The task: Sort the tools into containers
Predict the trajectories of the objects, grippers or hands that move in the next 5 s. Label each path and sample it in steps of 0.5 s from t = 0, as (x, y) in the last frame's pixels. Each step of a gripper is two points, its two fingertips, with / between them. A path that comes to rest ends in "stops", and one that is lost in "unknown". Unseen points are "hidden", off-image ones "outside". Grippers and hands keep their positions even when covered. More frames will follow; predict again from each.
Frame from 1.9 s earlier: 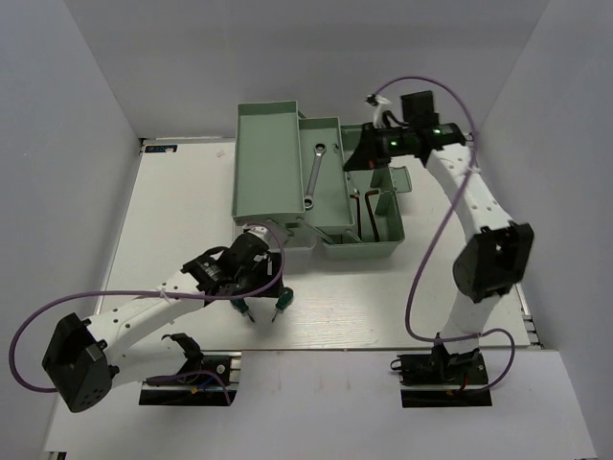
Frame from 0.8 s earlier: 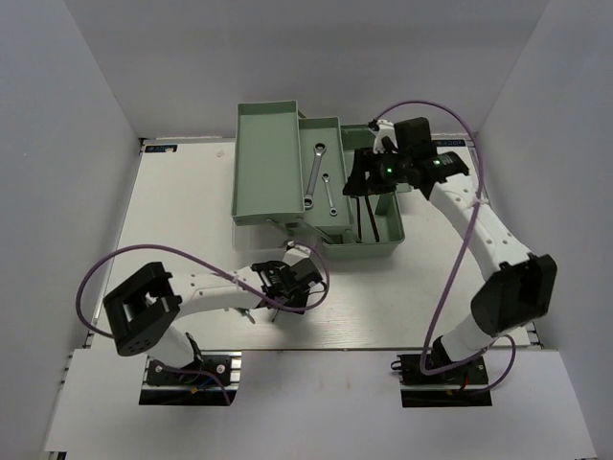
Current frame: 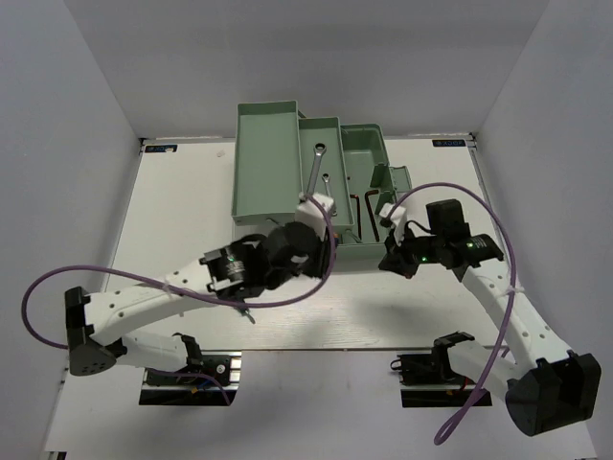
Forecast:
green stubby screwdriver: (241, 306) (241, 306) (241, 306) (241, 306) (247, 304) (259, 305) (265, 283) (267, 254) hidden hidden (277, 175)
robot's left gripper: (323, 248)/(332, 252) (278, 146)/(289, 146) (257, 150)/(284, 152) (208, 169)/(244, 168) (193, 219)/(226, 219) (175, 262)/(205, 249) (189, 249)/(212, 237) (236, 240)/(247, 243) (220, 246)/(220, 246) (206, 261)/(236, 255) (232, 257)/(232, 257)
robot's right gripper: (378, 266)/(378, 266) (348, 301)/(348, 287) (279, 301)/(284, 275) (236, 309)/(249, 282) (234, 305)/(244, 290) (238, 316)/(242, 305) (255, 293)/(256, 281) (251, 257)/(253, 244) (264, 191)/(271, 179) (257, 170)/(267, 159) (265, 174)/(272, 161)

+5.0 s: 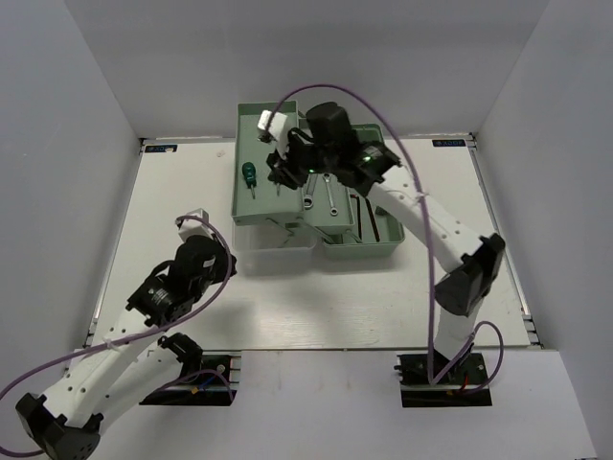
small silver wrench: (329, 195) (329, 195) (329, 195) (330, 195) (334, 194) (339, 193) (344, 192) hidden hidden hidden hidden
green stubby screwdriver: (250, 178) (250, 178) (250, 178) (250, 180) (255, 178) (269, 173) (279, 174) (283, 175) (289, 173) (300, 170) (320, 173)
green stubby screwdriver: (277, 175) (277, 175) (277, 175) (277, 176) (283, 174) (298, 170) (309, 169) hidden (318, 166) (328, 163) (347, 166)
green toolbox with clear lid: (317, 180) (317, 180) (317, 180) (318, 181) (319, 181) (319, 180) (320, 179) (320, 178) (322, 177) (325, 175) (337, 171)
robot's left gripper: (230, 258)/(232, 257) (198, 276)/(222, 265) (194, 283)/(220, 269) (209, 297)/(231, 282) (245, 294)/(249, 291) (246, 285)/(253, 277) (247, 265)/(257, 252) (246, 257)/(256, 245) (247, 251)/(257, 238) (249, 239)/(259, 227) (271, 197)/(282, 189)
robot's right gripper: (267, 180)/(271, 170) (288, 282)/(282, 270) (267, 262)/(264, 245) (262, 254)/(262, 254) (265, 255)/(265, 255) (267, 249)/(267, 248) (269, 254)/(270, 240) (290, 234)/(290, 234) (396, 154)/(419, 139) (389, 199)/(406, 197) (388, 217)/(400, 218)

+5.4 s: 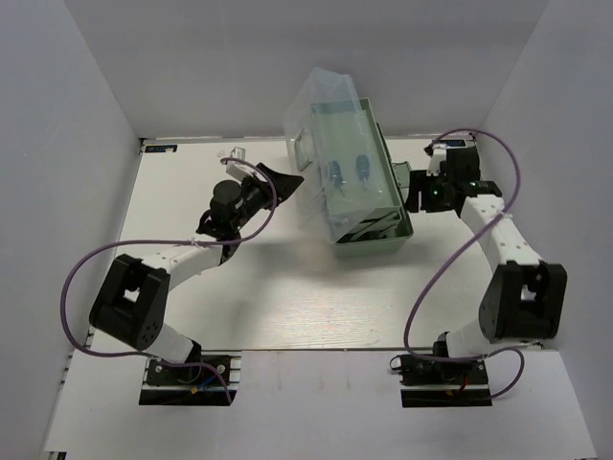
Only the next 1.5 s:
green stubby screwdriver: (363, 171) (383, 178) (380, 179) (374, 179)
green toolbox with clear lid: (349, 167) (363, 176) (361, 178) (357, 178)
robot's left gripper: (292, 184)/(302, 179) (294, 185)/(307, 179) (285, 203)/(302, 196) (259, 210)/(287, 208)
robot's right gripper: (406, 206)/(426, 205) (414, 202)/(432, 201) (399, 210)/(410, 208) (418, 215)/(448, 212)

